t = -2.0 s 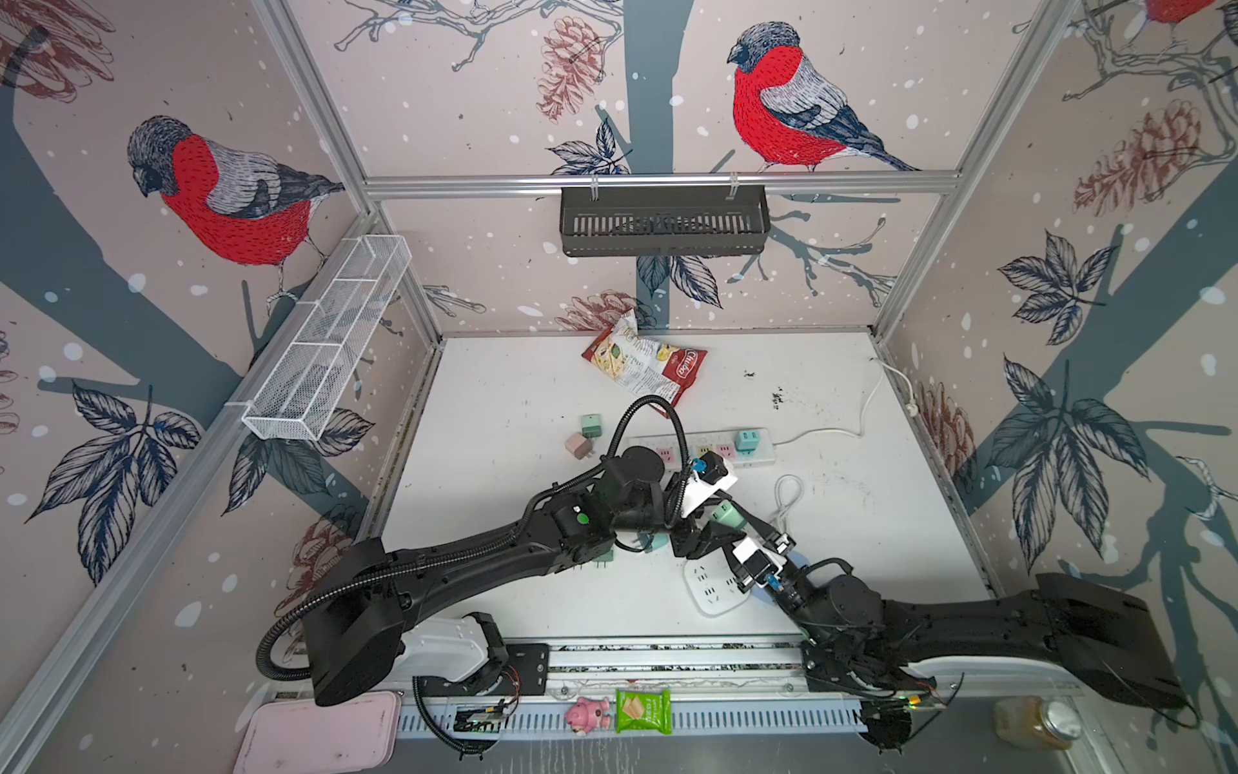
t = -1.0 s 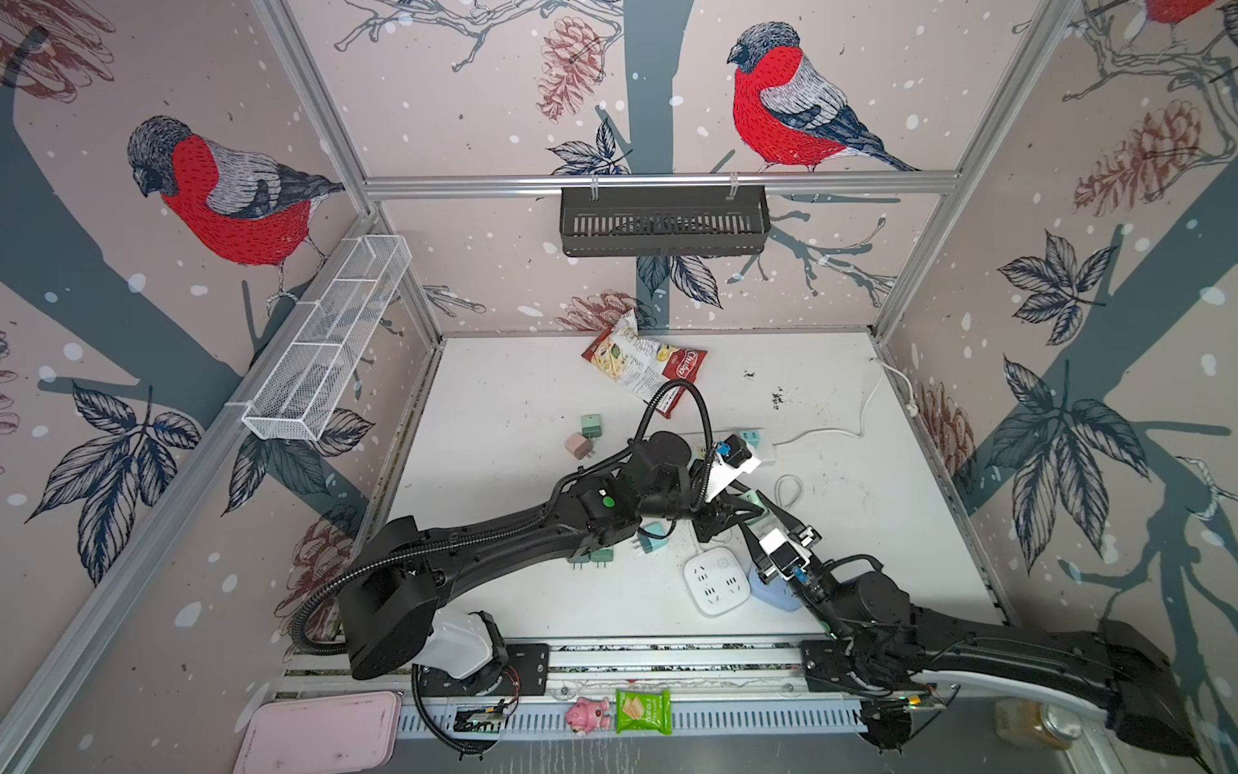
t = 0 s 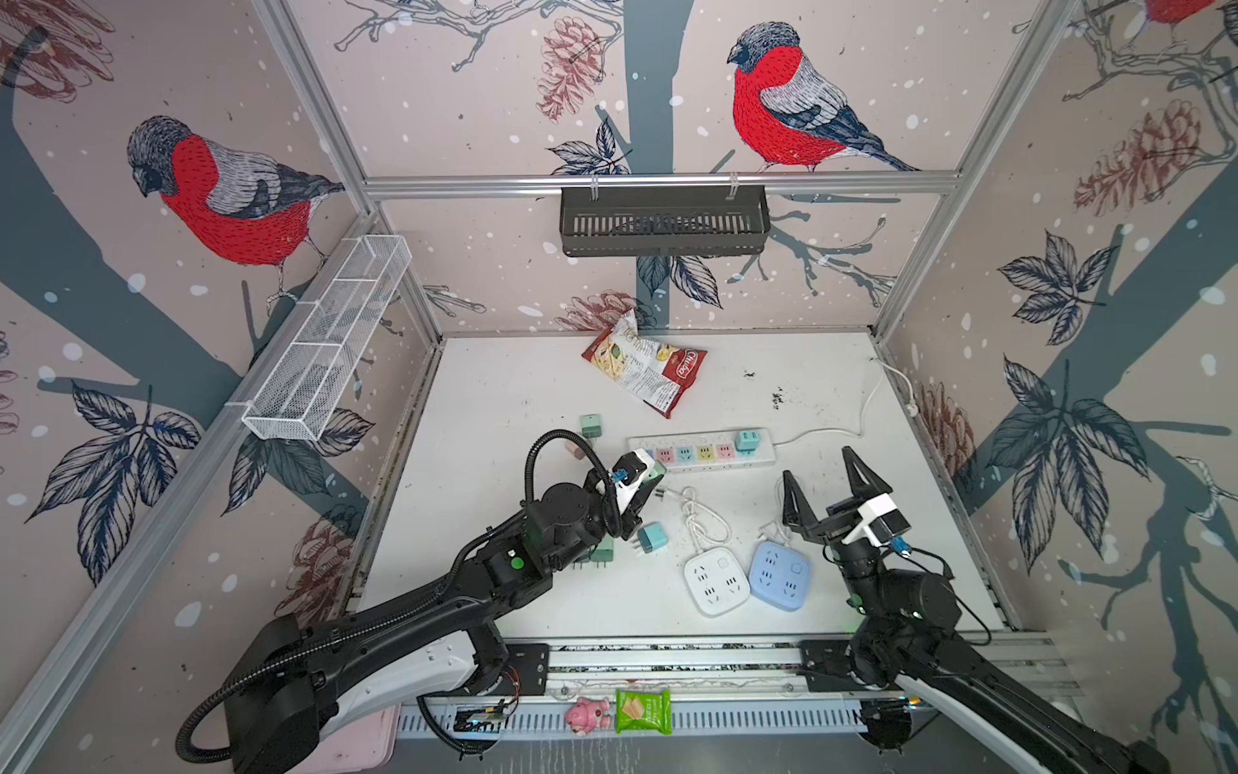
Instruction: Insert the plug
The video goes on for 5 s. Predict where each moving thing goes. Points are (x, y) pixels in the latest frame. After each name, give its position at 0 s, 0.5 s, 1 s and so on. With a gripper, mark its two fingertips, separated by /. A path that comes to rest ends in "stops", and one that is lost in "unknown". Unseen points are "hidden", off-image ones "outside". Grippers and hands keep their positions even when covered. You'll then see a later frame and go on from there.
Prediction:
robot's left gripper: (650, 464)/(661, 476) (643, 466)/(654, 478) (663, 457)/(673, 471) (700, 428)/(706, 443) (718, 427)/(721, 442) (734, 425)/(736, 439) stops
robot's right gripper: (786, 471)/(842, 448) (813, 444)/(865, 438) (778, 449)/(826, 444) (765, 450)/(812, 444) (790, 447)/(836, 450) stops

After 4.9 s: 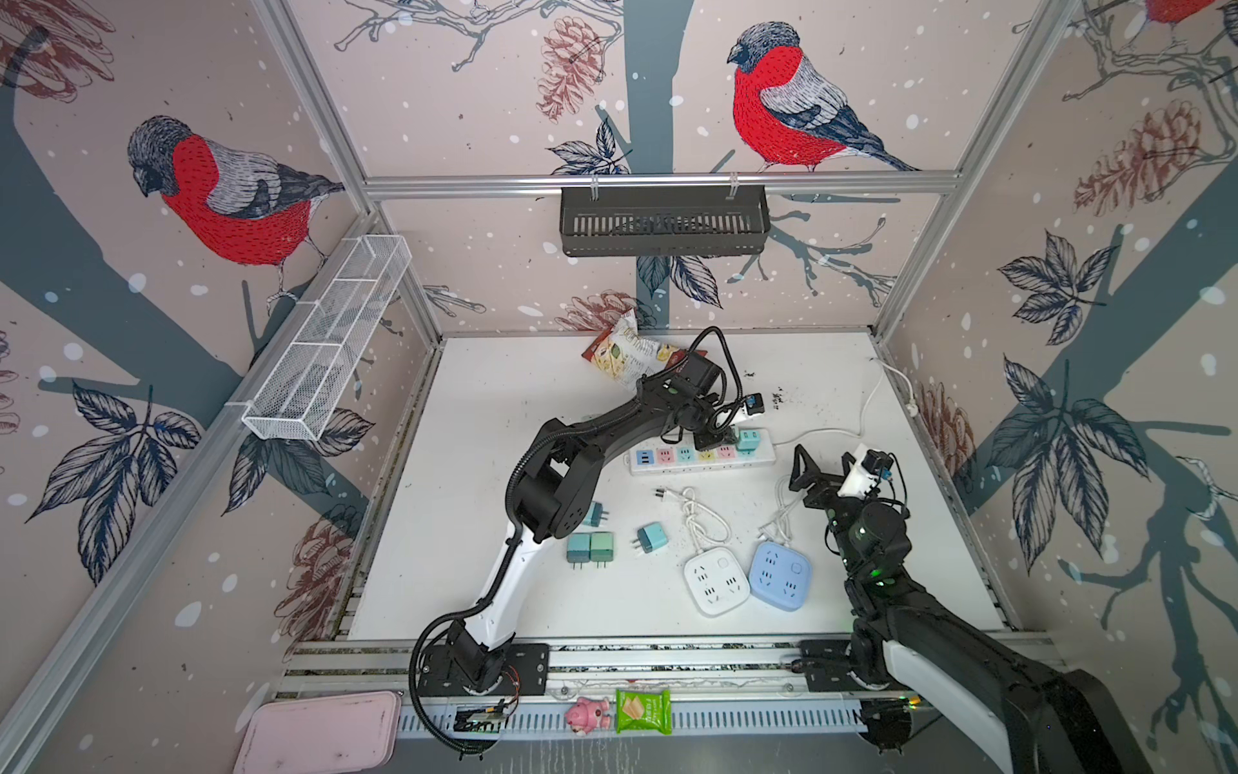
robot's left gripper: (733, 430)/(735, 442) (734, 434)/(736, 446) (732, 439)/(734, 451) (727, 434)/(731, 452) (706, 395)/(724, 439) (591, 420)/(637, 438) (515, 422)/(564, 401) (516, 429)/(565, 411) (505, 435)/(550, 412) stops
robot's right gripper: (799, 447)/(844, 454) (799, 447)/(844, 454) (799, 447)/(844, 454) (800, 442)/(845, 452) (813, 434)/(856, 454) (786, 434)/(827, 447) (763, 423)/(802, 436) (755, 439)/(793, 446) (653, 463)/(680, 458) (631, 558)/(660, 547) (637, 572)/(670, 561)

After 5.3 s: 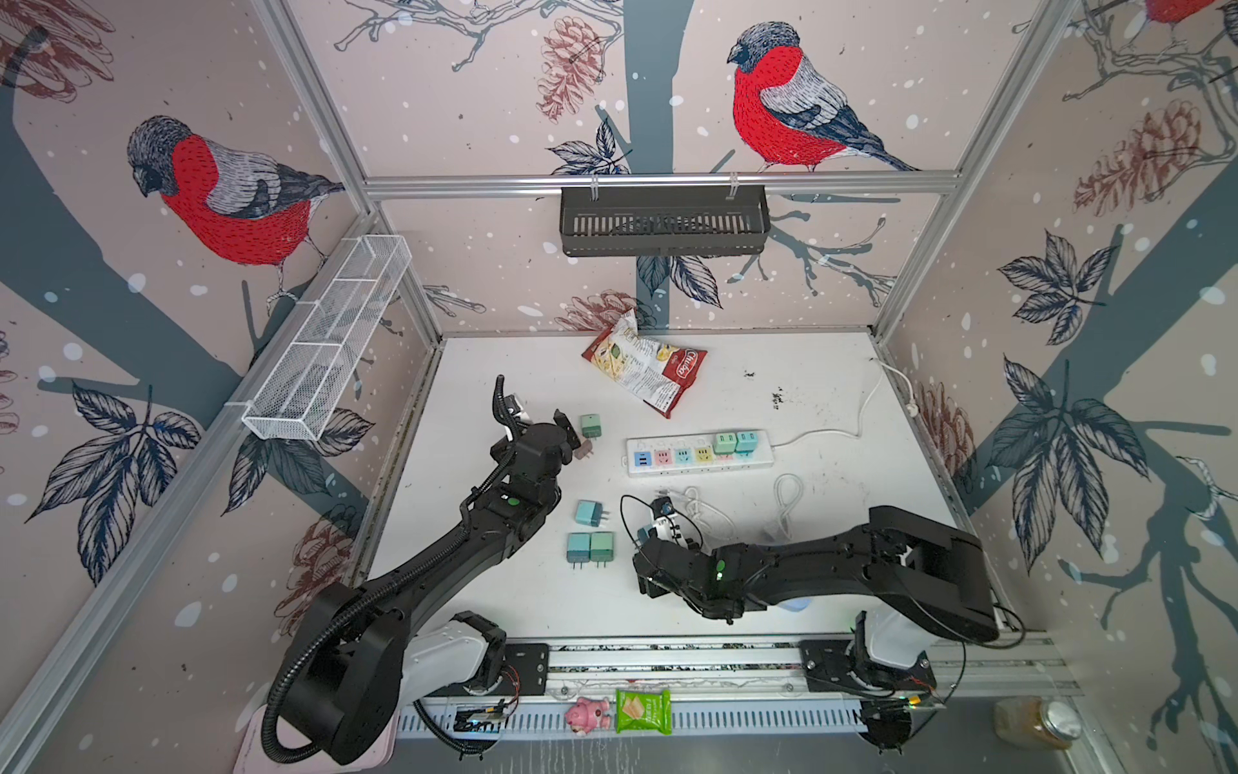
teal plug: (652, 536) hidden hidden hidden hidden hidden hidden (725, 469) (745, 476) (729, 487) (730, 487)
robot's left gripper: (512, 433)/(557, 412) (513, 432)/(558, 411) (513, 432)/(558, 411) (513, 431)/(559, 411) (515, 431)/(560, 411) (517, 430)/(562, 411) (524, 428)/(571, 414) (540, 416)/(583, 410) (608, 418)/(651, 432) (669, 433)/(703, 469) (673, 452)/(704, 493)
robot's right gripper: (634, 560)/(666, 551) (619, 534)/(649, 526) (613, 520)/(647, 510) (618, 523)/(653, 512) (624, 532)/(649, 523) (633, 537)/(650, 530) (654, 503)/(675, 497) (710, 445)/(733, 437) (740, 470)/(761, 459) (710, 492)/(727, 476) (717, 488)/(737, 473)

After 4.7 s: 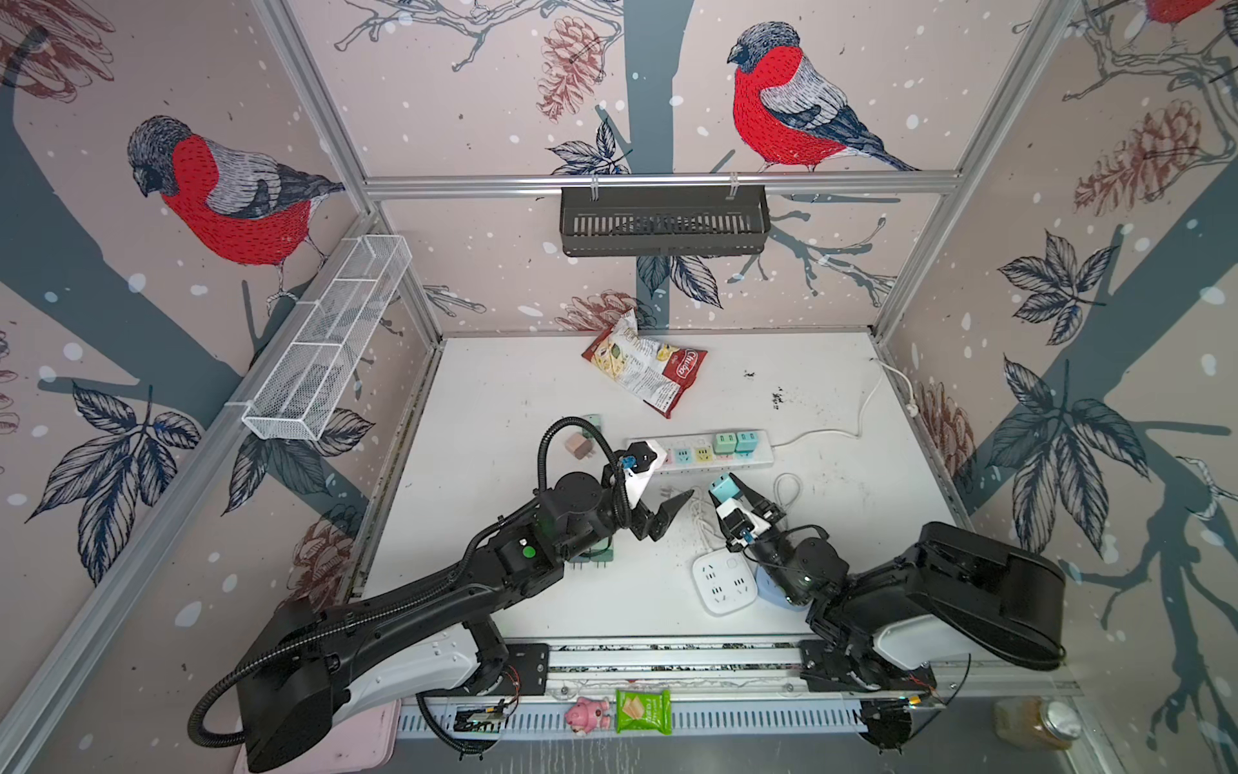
robot's left gripper: (659, 453)/(692, 491) (706, 463)/(731, 507) (713, 466)/(738, 509) (728, 470)/(750, 503) (744, 479)/(753, 492) (744, 487)/(752, 502) (665, 457)/(676, 468) (691, 467)/(699, 482) (695, 447)/(703, 461) (698, 419)/(704, 434) (688, 420)/(692, 435)
robot's right gripper: (711, 491)/(729, 476) (719, 487)/(739, 471) (720, 490)/(741, 473) (716, 494)/(735, 476) (719, 489)/(740, 472) (717, 499)/(759, 463) (762, 498)/(820, 456) (778, 466)/(834, 438) (765, 461)/(816, 436) (792, 449)/(845, 432) (789, 446)/(840, 432)

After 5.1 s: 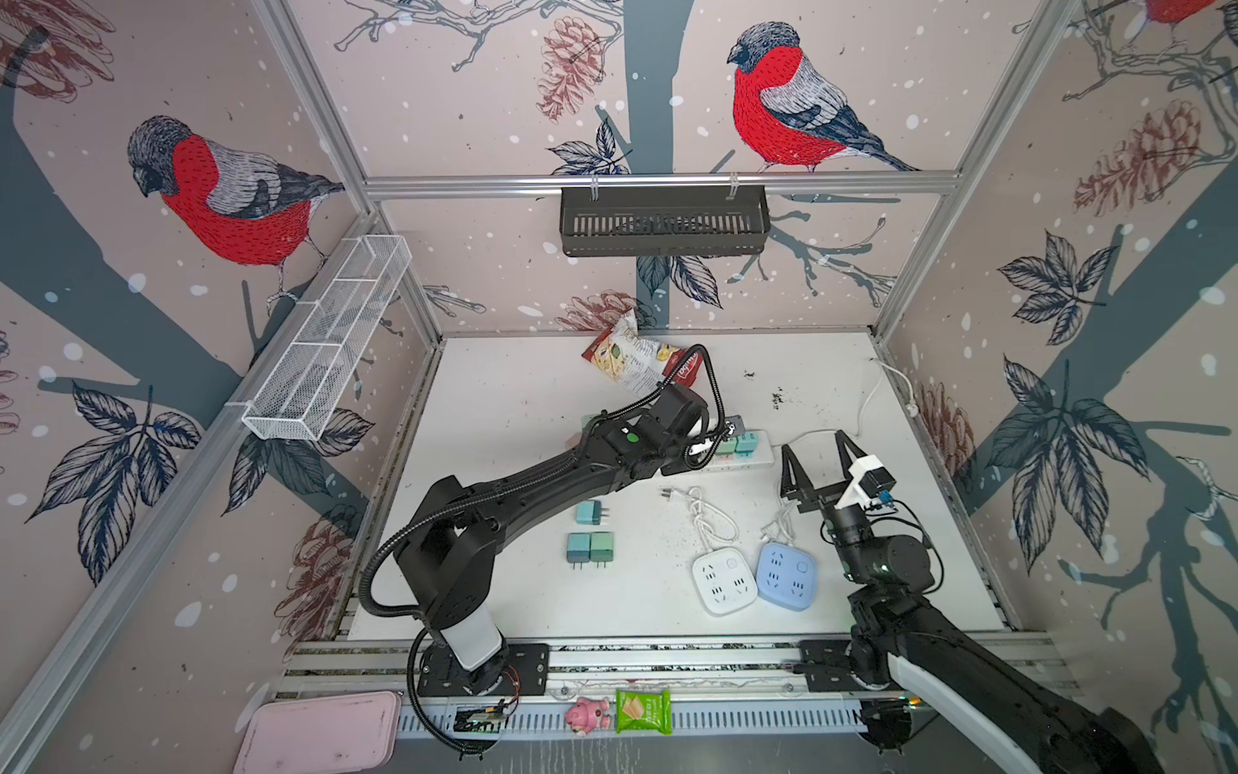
robot's left gripper: (690, 427)/(694, 442) (698, 429)/(702, 443) (709, 427)/(713, 440) (712, 435)/(716, 448) (708, 438)/(711, 450) (712, 438)/(715, 450) (712, 440)/(715, 452) (712, 441)/(716, 452) (707, 418)/(721, 458) (657, 386)/(691, 430) (531, 437)/(583, 439)
robot's right gripper: (785, 446)/(836, 432) (778, 447)/(828, 439) (817, 432)/(863, 437) (820, 431)/(865, 439) (819, 432)/(864, 440) (819, 432)/(864, 441) (819, 432)/(864, 441) (819, 432)/(864, 441) (820, 433)/(864, 442) (802, 435)/(843, 444) (775, 422)/(802, 426)

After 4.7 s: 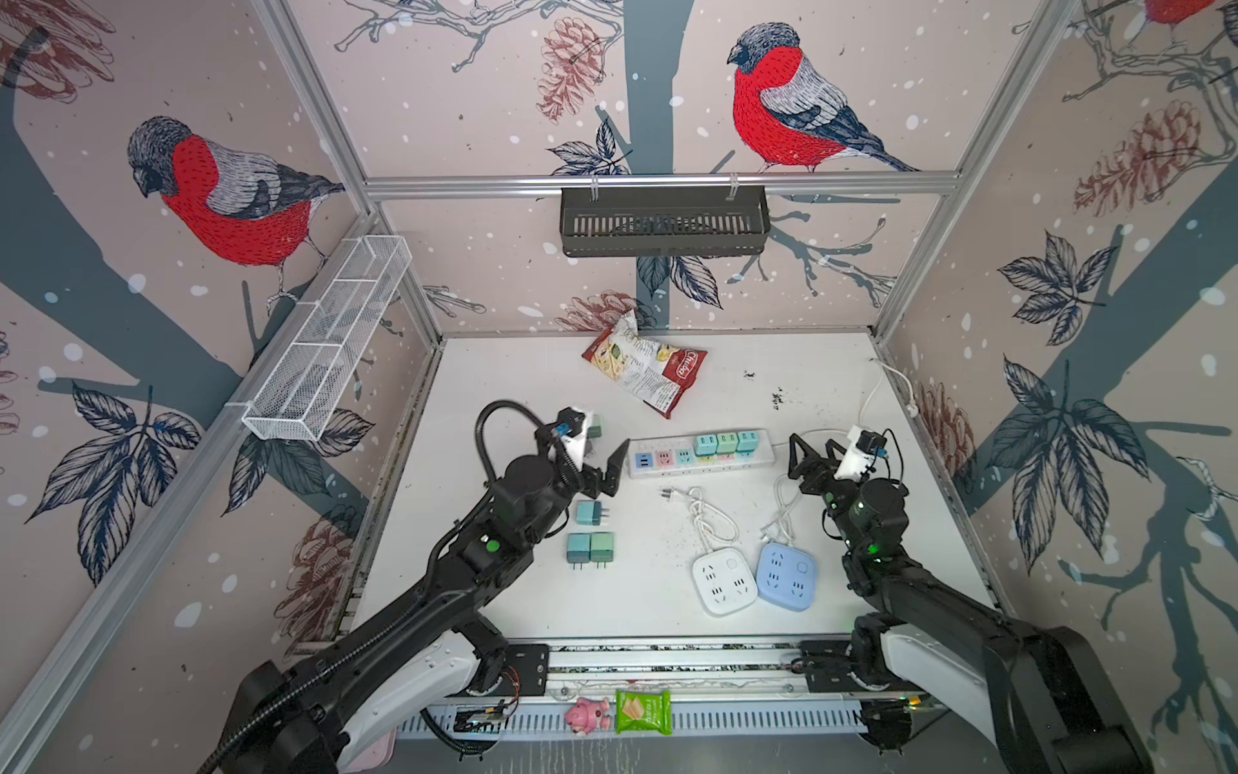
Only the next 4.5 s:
robot's left gripper: (577, 417)/(627, 440) (531, 426)/(582, 424) (532, 427)/(582, 425) (533, 427)/(583, 426) (532, 426)/(583, 425) (531, 426)/(582, 425) (528, 426)/(579, 425) (515, 430)/(567, 423) (495, 440)/(544, 423) (496, 439)/(544, 422)
robot's right gripper: (792, 436)/(826, 441) (762, 418)/(786, 422) (734, 420)/(757, 421) (734, 420)/(757, 420) (752, 429)/(774, 431) (746, 434)/(764, 435) (745, 441)/(763, 442) (728, 448)/(753, 445) (650, 502)/(670, 483) (611, 520)/(625, 499)

